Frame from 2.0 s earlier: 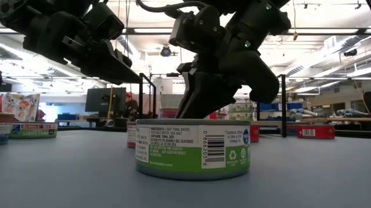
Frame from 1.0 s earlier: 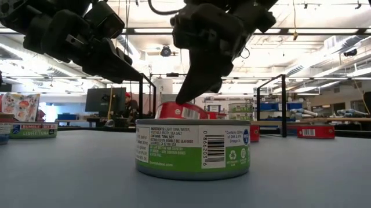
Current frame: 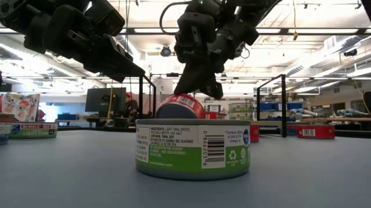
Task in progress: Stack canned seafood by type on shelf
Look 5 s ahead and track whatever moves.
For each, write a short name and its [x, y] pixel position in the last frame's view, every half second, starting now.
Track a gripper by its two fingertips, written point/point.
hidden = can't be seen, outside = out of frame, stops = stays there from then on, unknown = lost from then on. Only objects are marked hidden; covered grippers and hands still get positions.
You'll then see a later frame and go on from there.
red tuna can: [180, 116] [181, 117] [184, 117] [186, 116] [189, 117] [189, 117] [189, 117] [190, 117] [190, 117] [193, 106] [197, 102]
robot's left gripper: [142, 73]/[142, 73] [141, 72]/[141, 72] [141, 72]/[141, 72] [139, 71]/[139, 71] [138, 71]/[138, 71] [138, 71]/[138, 71] [138, 71]/[138, 71] [139, 71]/[138, 71] [139, 71]/[139, 71] [141, 67]/[141, 67] [144, 59]/[144, 59]
robot's right gripper: [176, 92]/[176, 93] [177, 93]/[178, 94] [180, 91]/[180, 91] [181, 89]/[182, 90] [186, 97]/[186, 98] [182, 92]/[187, 102] [182, 79]/[189, 90] [185, 97]/[193, 102] [191, 104]/[196, 107] [197, 101]/[198, 100] [203, 88]/[202, 82]

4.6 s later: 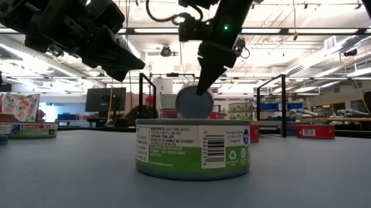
red tuna can: [194, 103] [198, 102] [201, 101] [204, 103] [205, 104] [206, 105] [205, 103] [206, 107] stops
robot's left gripper: [142, 65]/[142, 65] [145, 59]/[145, 58] [145, 59]/[145, 58] [144, 59]/[144, 59] [143, 58]/[143, 58] [142, 58]/[142, 58] [141, 58]/[141, 58] [139, 57]/[139, 56] [139, 56]/[139, 56] [123, 76]/[123, 76] [83, 78]/[83, 78]
robot's right gripper: [199, 94]/[200, 91] [200, 87]/[200, 81] [206, 99]/[205, 93] [208, 103]/[206, 97] [207, 106]/[204, 96] [209, 108]/[206, 96] [207, 106]/[206, 95] [210, 107]/[211, 98] [206, 88]/[208, 82] [187, 73]/[187, 73] [180, 69]/[180, 69]

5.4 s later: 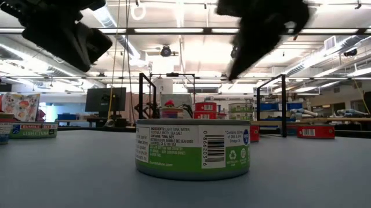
red tuna can: [206, 107] [206, 107] [206, 107] [204, 107] [196, 107] [192, 107] stops
black metal shelf: [212, 106] [212, 106] [212, 106] [210, 106] [200, 106] [195, 106] stops
red tuna can: [205, 116] [205, 116] [205, 116] [204, 116] [195, 116] [192, 116] stops
blue can with gold lid: [172, 113] [172, 113] [172, 113] [170, 113] [162, 113] [158, 113] stops
green tuna can: [241, 107] [241, 107] [241, 107] [239, 107] [231, 107] [227, 107] stops
green tuna can: [241, 117] [241, 117] [241, 117] [239, 117] [231, 117] [227, 117] stops
robot's left gripper: [86, 69]/[86, 69] [116, 56]/[116, 56] [127, 49]/[127, 49] [133, 52]/[133, 52] [133, 53]/[133, 53] [132, 55]/[132, 55] [132, 55]/[132, 55] [132, 55]/[132, 55] [130, 58]/[130, 58] stops
robot's right gripper: [229, 81]/[229, 81] [300, 74]/[300, 74] [288, 62]/[288, 62] [287, 75]/[287, 75] [272, 84]/[272, 84] [269, 84]/[269, 84] [289, 88]/[289, 88] [296, 112]/[298, 112] [297, 114]/[303, 116] [301, 121]/[307, 123] [301, 124]/[305, 126]

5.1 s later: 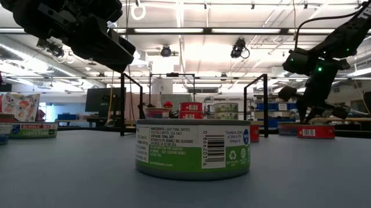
blue can with gold lid: [293, 128] [297, 127] [301, 126] [308, 125] [316, 127] [321, 128] [321, 128] [322, 128] [323, 126] [324, 124] [318, 115]
robot's right gripper: [303, 124]/[305, 125] [304, 124]/[304, 124] [312, 120]/[312, 120] [319, 112]/[319, 112] [313, 86]/[313, 86] [311, 98]/[316, 99] [318, 114]/[323, 113] [323, 121]/[329, 120] [326, 126]/[331, 124] [319, 119]/[320, 119] [313, 101]/[313, 101]

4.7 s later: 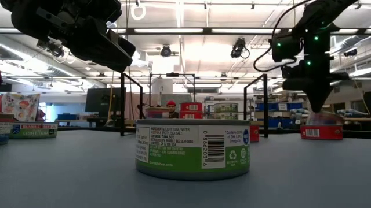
blue can with gold lid: [325, 124] [314, 109] [307, 121] [282, 120] [280, 120] [279, 120] [276, 120] [273, 120] [271, 120] [267, 113] [231, 60]
robot's left gripper: [129, 61]/[128, 61] [129, 61]/[128, 61] [128, 61]/[128, 61] [128, 61]/[128, 61] [128, 62]/[128, 62] [128, 64]/[127, 64] [127, 66]/[126, 65] [127, 65]/[126, 65] [127, 65]/[126, 65] [138, 62]/[138, 62] [147, 27]/[146, 29]
robot's right gripper: [317, 112]/[317, 112] [307, 94]/[307, 94] [304, 84]/[304, 84] [295, 92]/[296, 93] [279, 85]/[289, 85] [277, 99]/[288, 96] [271, 102]/[280, 101] [270, 96]/[279, 96] [282, 112]/[289, 112] [274, 116]/[279, 117] [240, 57]/[248, 69]

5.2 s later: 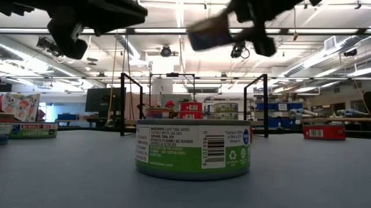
blue can with gold lid: [210, 34] [194, 14] [185, 2] [185, 1] [186, 1] [186, 1] [187, 0] [187, 0] [186, 0] [179, 21] [171, 48]
robot's left gripper: [147, 13]/[145, 19] outside/[151, 13] outside/[158, 8] outside/[159, 5] outside/[167, 7] outside/[167, 7] outside/[168, 5] outside/[172, 4] outside/[175, 3] outside/[171, 9] [166, 32]/[164, 47]
robot's right gripper: [213, 24]/[220, 42] outside/[194, 15] outside/[192, 5] outside/[194, 6] outside/[195, 6] outside outside outside outside outside/[198, 1] [225, 5]/[229, 22]

